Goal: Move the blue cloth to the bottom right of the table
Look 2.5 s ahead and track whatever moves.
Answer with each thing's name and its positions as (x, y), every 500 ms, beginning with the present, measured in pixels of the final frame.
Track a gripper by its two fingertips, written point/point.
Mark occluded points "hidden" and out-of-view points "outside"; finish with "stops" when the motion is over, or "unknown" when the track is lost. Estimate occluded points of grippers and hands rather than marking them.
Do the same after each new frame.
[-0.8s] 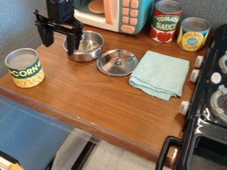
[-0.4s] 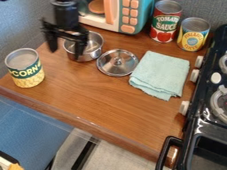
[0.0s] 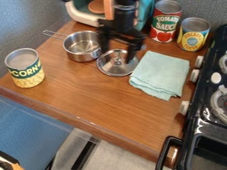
light blue folded cloth: (160, 75) (160, 75) (160, 76) (157, 79) (144, 94) (130, 109)
black robot gripper: (104, 54)/(128, 63) (146, 63)/(170, 72) (153, 67)/(177, 76) (150, 72)/(172, 82) (136, 87)/(157, 98) (121, 100)/(141, 115)

